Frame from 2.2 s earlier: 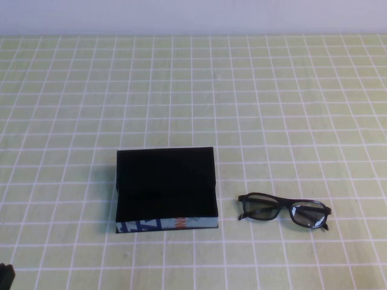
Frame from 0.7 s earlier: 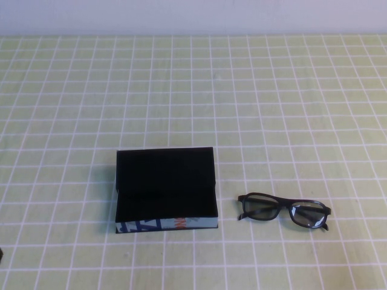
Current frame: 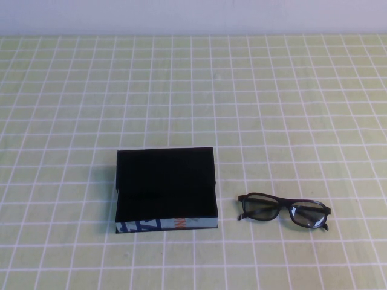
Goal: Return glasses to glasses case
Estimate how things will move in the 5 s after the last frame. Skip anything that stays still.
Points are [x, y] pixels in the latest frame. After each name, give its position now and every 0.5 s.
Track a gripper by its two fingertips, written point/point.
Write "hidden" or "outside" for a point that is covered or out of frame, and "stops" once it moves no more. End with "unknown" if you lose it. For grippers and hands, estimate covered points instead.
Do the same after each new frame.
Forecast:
black-framed glasses: [284, 210] [284, 210] [284, 210] [284, 210] [284, 210] [284, 210] [279, 201] [214, 185] [171, 184] [170, 198] [171, 204]
robot's left gripper: outside outside outside outside outside outside outside outside outside outside [14, 216]/[14, 216]
robot's right gripper: outside outside outside [360, 127]/[360, 127] [285, 181]/[294, 169] [279, 203]/[288, 190] [277, 208]/[278, 207] [223, 145]/[223, 144] [160, 188]/[160, 186] [164, 197]/[164, 193] [152, 160]/[154, 153]

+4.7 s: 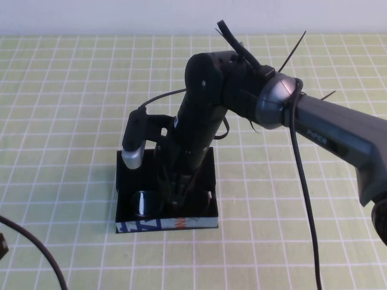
black-framed glasses: [171, 204] [171, 204] [171, 204] [167, 206] [167, 206] [167, 206] [167, 206] [164, 203] [163, 202] hidden hidden
black and blue glasses case: [166, 190] [166, 190] [166, 190] [166, 190] [166, 190] [166, 189] [167, 189] [163, 187] [161, 197] [161, 202] [161, 202]
robot's left gripper: outside [45, 228]/[45, 228] [41, 202]/[41, 202] [41, 203]/[41, 203] [62, 224]/[62, 224] [132, 230]/[132, 230] [131, 236]/[131, 236] [129, 232]/[129, 232] [128, 230]/[128, 230] [149, 245]/[149, 246] [118, 233]/[118, 233]
robot's right gripper: [164, 198]/[165, 191] [164, 126]/[165, 124] [227, 194]/[227, 194] [207, 195]/[208, 195] [186, 147]/[186, 147] [188, 135]/[188, 135] [204, 140]/[204, 140] [195, 156]/[195, 156] [174, 157]/[174, 157] [163, 199]/[163, 199] [169, 198]/[169, 198]

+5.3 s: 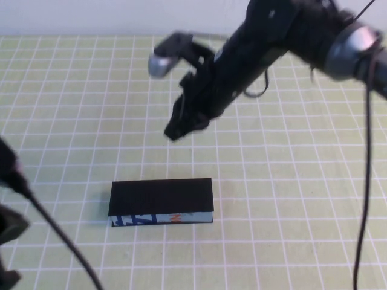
robot's left gripper: [22, 224]/[22, 224] outside outside outside outside outside outside outside outside outside outside
robot's right gripper: [170, 136]/[170, 136] [242, 21]/[242, 21] [324, 46]/[324, 46] outside outside outside outside outside outside stops

